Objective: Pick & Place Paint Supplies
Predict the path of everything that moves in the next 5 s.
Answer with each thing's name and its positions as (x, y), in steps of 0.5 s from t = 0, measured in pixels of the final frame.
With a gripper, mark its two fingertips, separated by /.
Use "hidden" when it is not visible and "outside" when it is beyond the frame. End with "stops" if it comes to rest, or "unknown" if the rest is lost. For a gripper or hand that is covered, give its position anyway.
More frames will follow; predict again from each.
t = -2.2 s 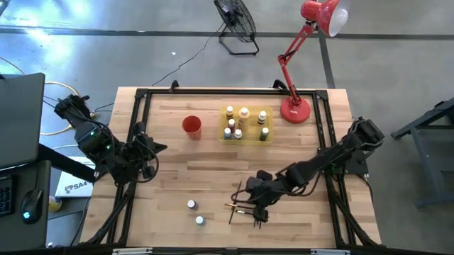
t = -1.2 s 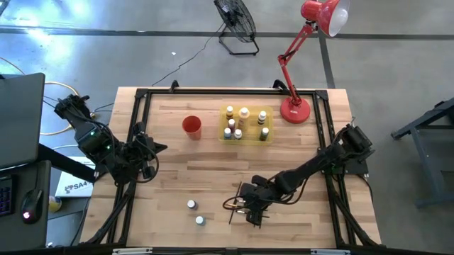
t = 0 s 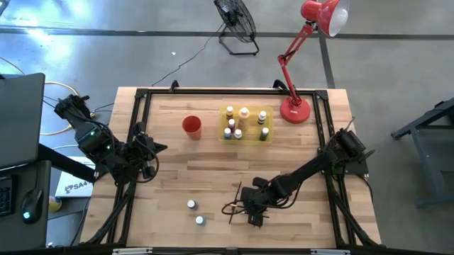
paintbrush with gold ferrule: (242, 207) (242, 207) (242, 206) (243, 199) (244, 183) (244, 169) (239, 161) (234, 152) (231, 147) (230, 147) (230, 143)
robot's left gripper: (168, 146)/(168, 146) (168, 146)/(168, 146) (168, 146)/(168, 146) (168, 146)/(168, 146) (168, 146)/(168, 146) (169, 144)/(169, 144) (163, 126)/(165, 130) (169, 139)/(170, 144) (188, 138)/(188, 143) (206, 127)/(204, 132) (212, 128)/(209, 135)
robot's right gripper: (248, 209)/(249, 205) (250, 211)/(251, 207) (251, 210)/(251, 207) (251, 209)/(251, 209) (245, 200)/(245, 199) (241, 166)/(242, 165) (236, 155)/(237, 155) (236, 153)/(236, 153) (235, 153)/(236, 153) (235, 153)/(236, 152) (235, 148)/(235, 148)

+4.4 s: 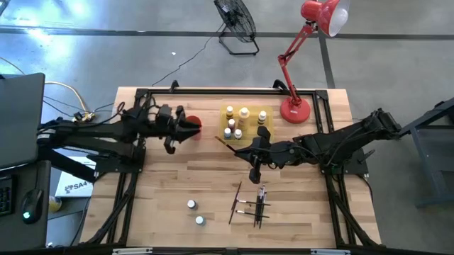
paintbrush with gold ferrule: (231, 147) (230, 143) (230, 140) (230, 140) (230, 140) (230, 140) (230, 140) (229, 138) (214, 123) (182, 114) (183, 118)
robot's left gripper: (202, 127)/(201, 132) (211, 129)/(209, 134) (217, 127)/(215, 136) (225, 125)/(224, 134) (227, 127)/(225, 135) (226, 131)/(226, 133) (226, 132)/(226, 133) (226, 132)/(226, 132) (208, 115)/(208, 115) (180, 108)/(180, 108) (183, 112)/(183, 113)
robot's right gripper: (236, 153)/(236, 153) (235, 149)/(235, 149) (235, 146)/(235, 146) (235, 146)/(235, 146) (235, 146)/(235, 146) (235, 146)/(235, 146) (235, 146)/(235, 146) (234, 149)/(237, 143) (255, 147)/(256, 138) (259, 148)/(261, 143) (260, 147)/(260, 145)

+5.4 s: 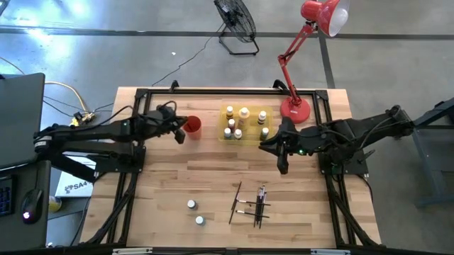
robot's left gripper: (188, 118)/(188, 118) (194, 119)/(194, 120) (191, 115)/(196, 119) (185, 95)/(193, 102) (186, 95)/(189, 104) (181, 125)/(179, 129) (176, 134)/(176, 134) (175, 143)/(175, 143) (181, 153)/(181, 153) (186, 158)/(186, 158) (186, 159)/(186, 159)
robot's right gripper: (259, 146)/(260, 145) (259, 147)/(259, 145) (259, 147)/(259, 145) (259, 147)/(259, 145) (259, 147)/(259, 146) (259, 147)/(259, 146) (259, 147)/(259, 146) (258, 150)/(258, 148) (260, 155)/(260, 155) (266, 182)/(266, 182) (277, 201)/(275, 198)

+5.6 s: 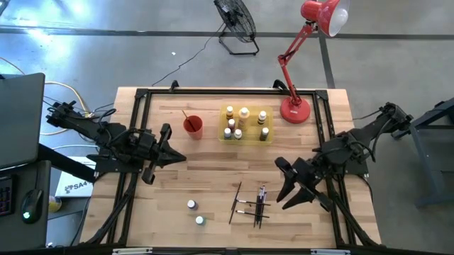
robot's right gripper: (283, 208)/(278, 203) (278, 201)/(274, 196) (267, 181)/(266, 178) (262, 196)/(263, 194) (262, 202)/(262, 201) (258, 196)/(258, 194) (254, 202)/(255, 201) stops

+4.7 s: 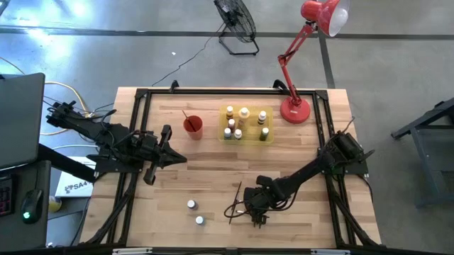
thin black paintbrush with silver ferrule: (253, 203) (253, 203) (253, 203) (254, 200) (256, 192) (255, 172) (249, 154) (244, 149) stops
robot's left gripper: (187, 160)/(187, 160) (187, 160)/(187, 160) (187, 160)/(187, 160) (187, 160)/(187, 160) (187, 160)/(187, 160) (187, 157)/(187, 157) (192, 140)/(192, 146) (212, 127)/(212, 135) (235, 129)/(235, 137) (237, 135)/(237, 143) (237, 135)/(236, 143)
robot's right gripper: (253, 206)/(254, 201) (253, 206)/(254, 201) (254, 203)/(254, 203) (254, 203)/(255, 203) (259, 199)/(259, 199) (254, 169)/(254, 169) (244, 149)/(244, 149) (242, 146)/(242, 146) (242, 145)/(242, 145) (242, 144)/(242, 144) (244, 142)/(244, 142)

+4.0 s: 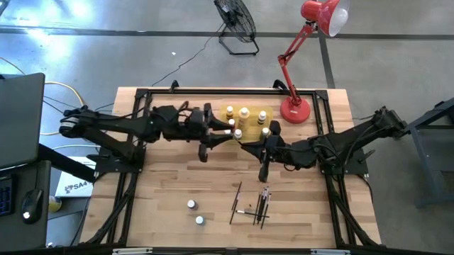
thin black paintbrush with silver ferrule: (244, 149) (245, 147) (246, 146) (247, 145) (247, 145) (247, 145) (240, 139) (222, 127) (203, 117) (185, 118) (180, 120)
robot's left gripper: (235, 129)/(235, 137) (237, 135)/(237, 143) (237, 135)/(236, 143) (240, 132)/(239, 141) (243, 133)/(242, 141) (242, 135)/(242, 137) (242, 136)/(242, 136) (234, 129)/(234, 129) (203, 111)/(203, 112) (180, 112)/(180, 112) (180, 116)/(180, 117)
robot's right gripper: (242, 145)/(242, 145) (242, 144)/(242, 144) (244, 142)/(244, 142) (244, 143)/(244, 143) (244, 143)/(244, 143) (244, 143)/(244, 143) (244, 144)/(244, 142) (253, 148)/(257, 137) (259, 154)/(261, 145) stops

